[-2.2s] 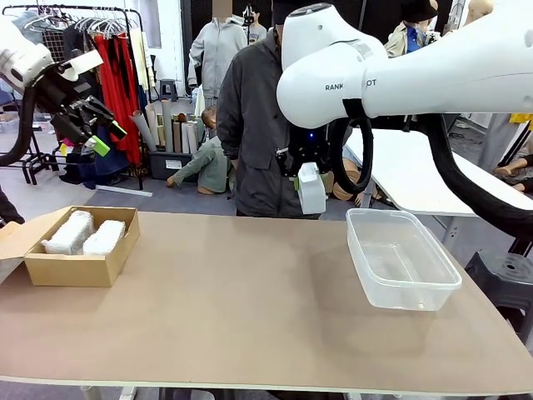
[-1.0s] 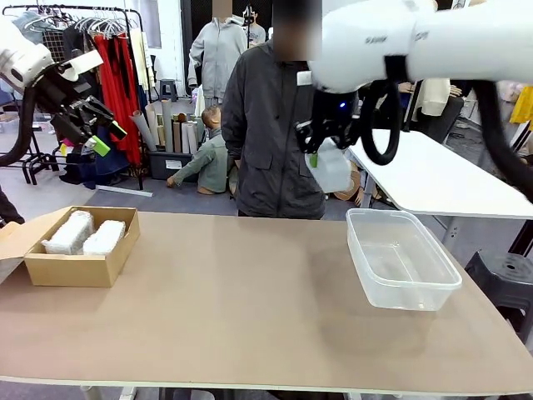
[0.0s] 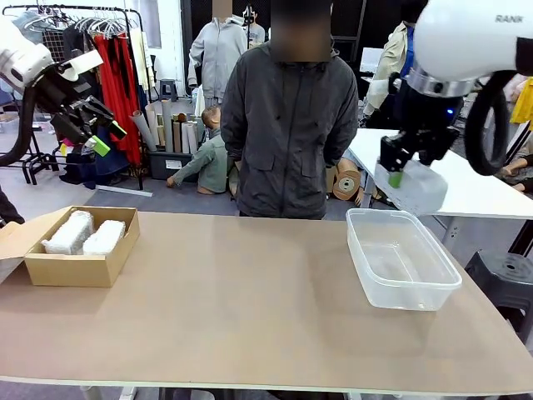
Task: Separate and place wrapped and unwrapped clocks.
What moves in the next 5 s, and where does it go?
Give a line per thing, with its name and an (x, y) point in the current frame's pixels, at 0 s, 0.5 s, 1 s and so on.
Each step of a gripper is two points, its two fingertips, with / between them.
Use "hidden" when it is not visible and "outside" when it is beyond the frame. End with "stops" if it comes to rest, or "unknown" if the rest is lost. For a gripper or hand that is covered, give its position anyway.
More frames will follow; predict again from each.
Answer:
white rectangular clock: (411, 186) (427, 193) (432, 196) (419, 188) (417, 198) (415, 219) (410, 226) (408, 229) (403, 236) (398, 243) (394, 250)
robot's right gripper: (415, 179)/(394, 184) (442, 187)/(420, 190) (436, 189)/(414, 193) (423, 183)/(403, 184) (421, 195)/(404, 194) (418, 218)/(401, 217) (414, 221)/(398, 220) (414, 224)/(397, 222) (413, 227)/(397, 226) (406, 238)/(390, 236) (394, 247)/(379, 246)

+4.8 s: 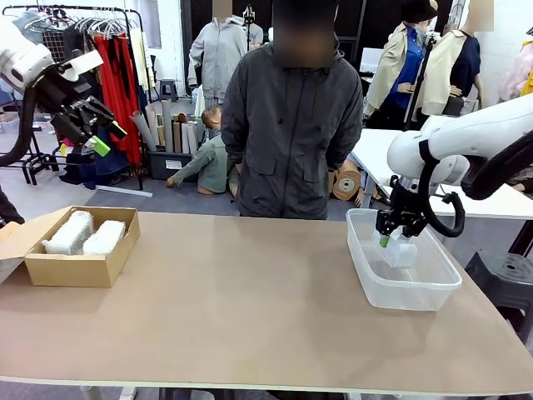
white rectangular clock: (395, 248) (392, 255) stops
robot's right gripper: (398, 245)/(383, 243) (394, 249)/(379, 249) (397, 254)/(382, 254) (398, 257)/(381, 257) (405, 254)/(377, 253) (405, 248)/(377, 248) (405, 250)/(377, 250) (405, 250)/(377, 250) (409, 237)/(383, 244) (404, 222)/(389, 237) (385, 209)/(383, 228)

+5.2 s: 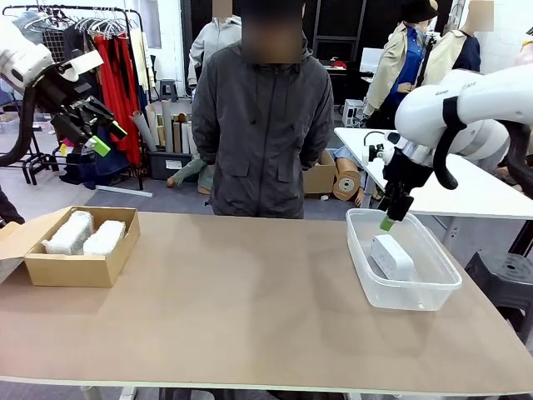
robot's right gripper: (382, 209)/(383, 227) (383, 210)/(384, 227) (363, 191)/(366, 208) (354, 164)/(363, 184) (356, 146)/(363, 164) (353, 142)/(355, 156) stops

